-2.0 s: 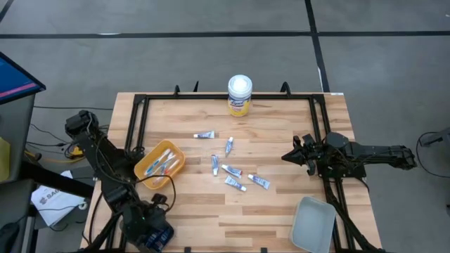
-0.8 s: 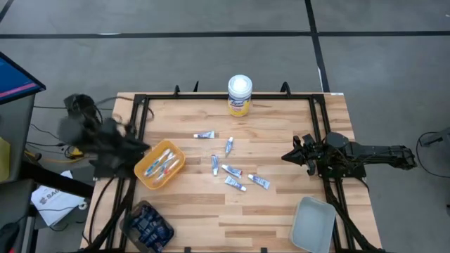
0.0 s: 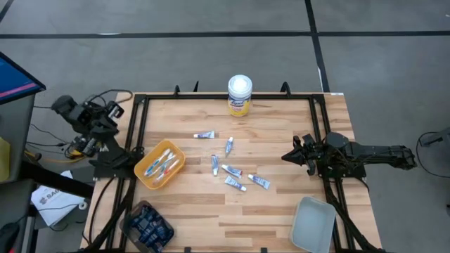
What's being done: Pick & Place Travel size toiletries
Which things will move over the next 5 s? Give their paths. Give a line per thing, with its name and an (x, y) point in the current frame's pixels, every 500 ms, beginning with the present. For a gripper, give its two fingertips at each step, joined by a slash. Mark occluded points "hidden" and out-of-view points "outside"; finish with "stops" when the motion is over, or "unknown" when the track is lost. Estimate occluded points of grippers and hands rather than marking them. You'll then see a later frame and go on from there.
robot's left gripper: (117, 132)/(117, 132) (127, 165)/(127, 165) (129, 160)/(129, 160) (140, 188)/(139, 188) (166, 164)/(166, 164) (175, 163)/(175, 163) stops
robot's right gripper: (282, 158)/(282, 158) (282, 158)/(282, 158) (282, 158)/(282, 158) (282, 158)/(282, 158) (282, 158)/(282, 158) (282, 158)/(282, 158) (282, 158)/(282, 158) (282, 153)/(282, 153) (296, 123)/(295, 122) (313, 67)/(320, 55) outside

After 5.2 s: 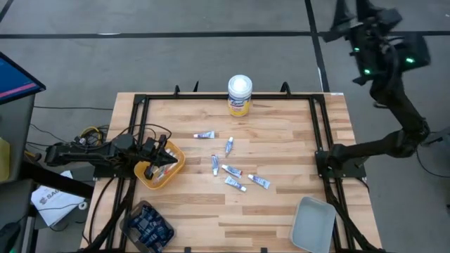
small blue and white toothpaste tube: (229, 146) (229, 146) (229, 146) (229, 146) (229, 147) (229, 147) (232, 142) (254, 154) (276, 176) hidden hidden
robot's right gripper: outside (278, 53)/(289, 48) (248, 125)/(256, 116) (229, 141)/(238, 136) (222, 140)/(232, 140) (226, 141)/(231, 142) (225, 139)/(226, 139) (251, 138)/(252, 137) (289, 195)/(291, 195) (311, 217)/(313, 217) (311, 224)/(313, 224)

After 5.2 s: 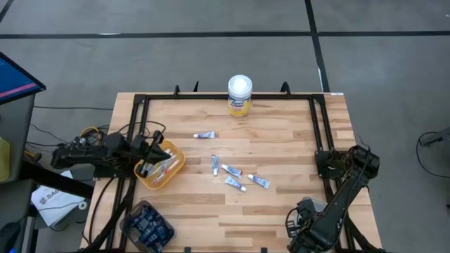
small blue and white toothpaste tube: (259, 181) (259, 181) (259, 181) (259, 181) (259, 181) (259, 181) (259, 181) (260, 180) (264, 176) (274, 185) (284, 194)
robot's right gripper: (311, 225)/(313, 224) (310, 222)/(314, 221) (279, 200)/(293, 194) (243, 171)/(251, 160) (244, 172)/(250, 160) (244, 174)/(250, 163) (246, 180)/(250, 169) (248, 178)/(250, 172) (250, 173)/(250, 171) (266, 176)/(266, 176) (273, 197)/(280, 186)

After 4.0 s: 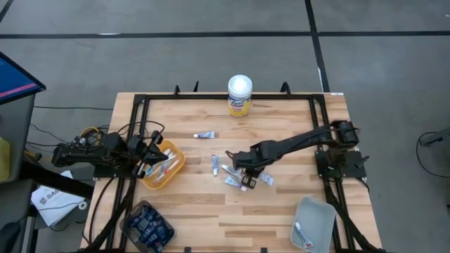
small blue and white toothpaste tube: (264, 176) (274, 185) (284, 194) (288, 198) (288, 199) (281, 198) (280, 199) (288, 203) hidden hidden hidden
robot's right gripper: (250, 173)/(250, 171) (266, 176)/(266, 176) (273, 197)/(280, 186) (279, 203)/(285, 191) (278, 201)/(282, 194) (270, 199)/(272, 195) (265, 199)/(267, 194) (287, 215)/(290, 210) (303, 229)/(307, 225) (302, 229)/(306, 225) (300, 232)/(306, 227)

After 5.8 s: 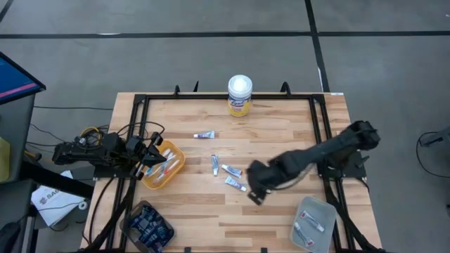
robot's right gripper: (255, 193)/(262, 184) (239, 195)/(244, 185) (239, 194)/(243, 185) (241, 190)/(242, 187) (245, 187)/(246, 184) (294, 194)/(296, 192) (314, 226)/(316, 224) (312, 241)/(315, 239) (313, 241)/(317, 238) (287, 218)/(296, 209) (230, 175)/(236, 165)

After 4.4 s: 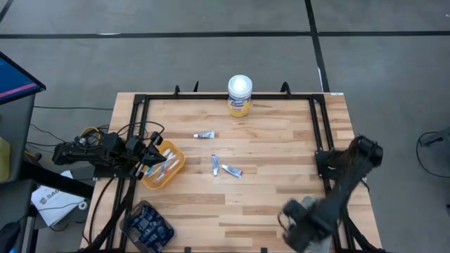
small blue and white toothpaste tube: (232, 171) (232, 171) (232, 171) (232, 171) (233, 173) (237, 184) (240, 196) (242, 200) stops
robot's right gripper: (299, 231)/(306, 223) (237, 179)/(243, 169) (220, 171)/(224, 160) (221, 167)/(224, 157) (222, 169)/(226, 159) (225, 165)/(226, 163) (226, 163)/(226, 162) (229, 195)/(230, 185) (231, 203)/(234, 190) (232, 196)/(233, 195) (231, 192)/(232, 188)

